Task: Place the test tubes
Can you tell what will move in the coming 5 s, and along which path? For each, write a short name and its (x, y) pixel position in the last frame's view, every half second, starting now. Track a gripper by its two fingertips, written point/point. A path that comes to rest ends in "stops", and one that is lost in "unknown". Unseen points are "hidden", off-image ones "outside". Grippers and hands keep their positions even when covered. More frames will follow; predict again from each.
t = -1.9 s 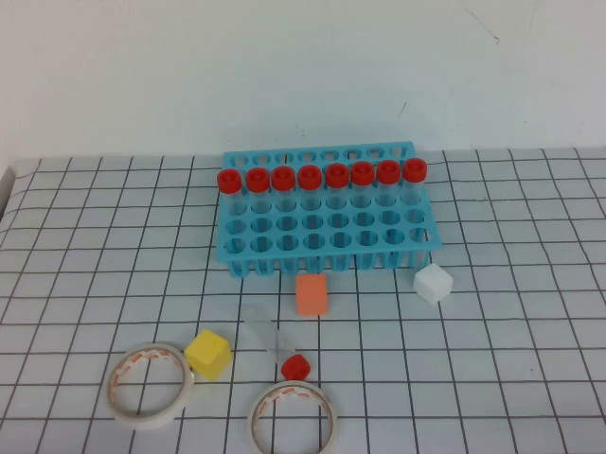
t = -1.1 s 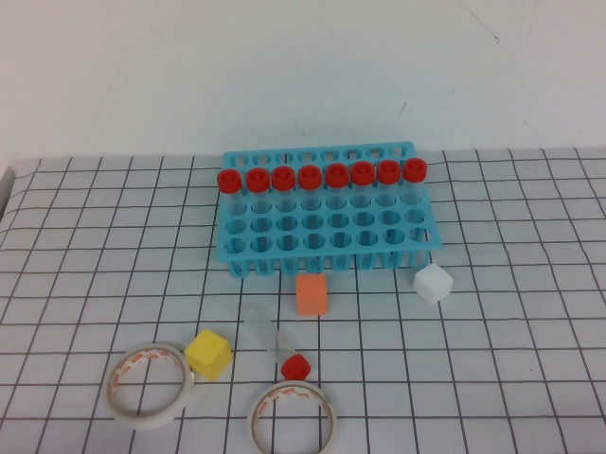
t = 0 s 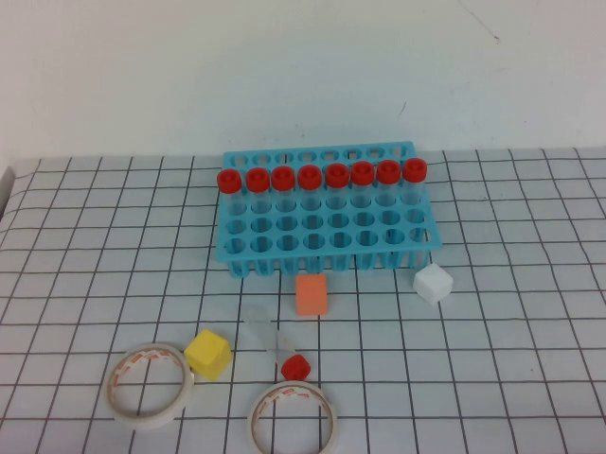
clear test tube with red cap: (276, 343) (276, 343) (276, 343) (276, 343) (276, 343) (276, 343) (277, 343) (278, 342) (278, 342) (278, 341) (287, 323)
left gripper: outside outside (97, 435)/(4, 416) (100, 390)/(120, 354) (128, 348)/(211, 300) (171, 326)/(250, 279) (183, 325)/(258, 285) (194, 328)/(261, 289) (210, 339)/(265, 301) (225, 342)/(255, 317) (250, 335)/(255, 318)

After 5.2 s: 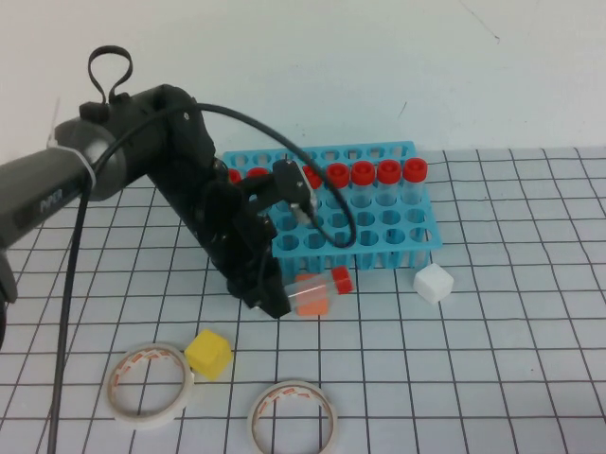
clear test tube with red cap: (307, 290) (244, 289) (115, 279) (181, 308) (213, 285) (215, 260) (208, 256) (205, 252) (198, 244) (212, 226) (241, 221)
left gripper: (277, 313)/(273, 295) (237, 325)/(217, 306) (140, 333)/(99, 311) (198, 365)/(157, 340) (223, 336)/(188, 313) (225, 306)/(193, 285) (220, 302)/(187, 281) (196, 298)/(152, 272) (135, 288)/(66, 250) (40, 405)/(5, 402) (57, 433)/(38, 419)
right gripper: outside outside outside (500, 276)/(506, 252) (360, 260)/(381, 222) (228, 240)/(258, 194) (189, 227)/(212, 190) (193, 222)/(210, 193) (194, 217)/(216, 188) (207, 201)/(227, 174) (229, 202)/(249, 176)

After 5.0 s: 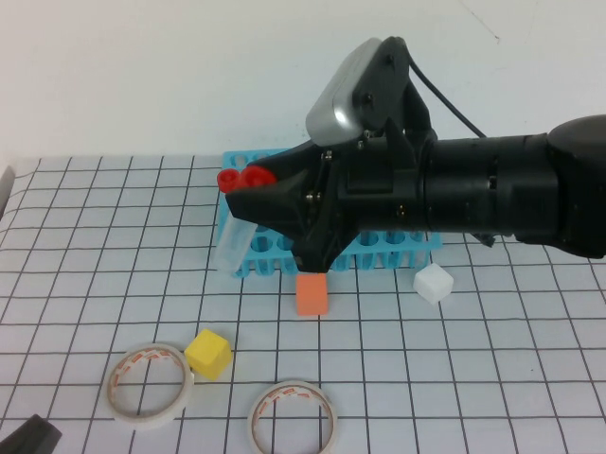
clear test tube with red cap: (241, 221) (241, 237) (241, 232) (234, 198) (233, 188) (233, 198) (233, 205) (234, 212) (234, 219) stops
right gripper: (229, 202)/(249, 176) (225, 226)/(245, 198) (216, 242)/(228, 206) (204, 223)/(214, 183) (200, 212)/(213, 174) (197, 219)/(212, 183) (213, 207)/(226, 164) (233, 191)/(244, 138) (254, 175)/(262, 112) (580, 367)/(532, 234) outside

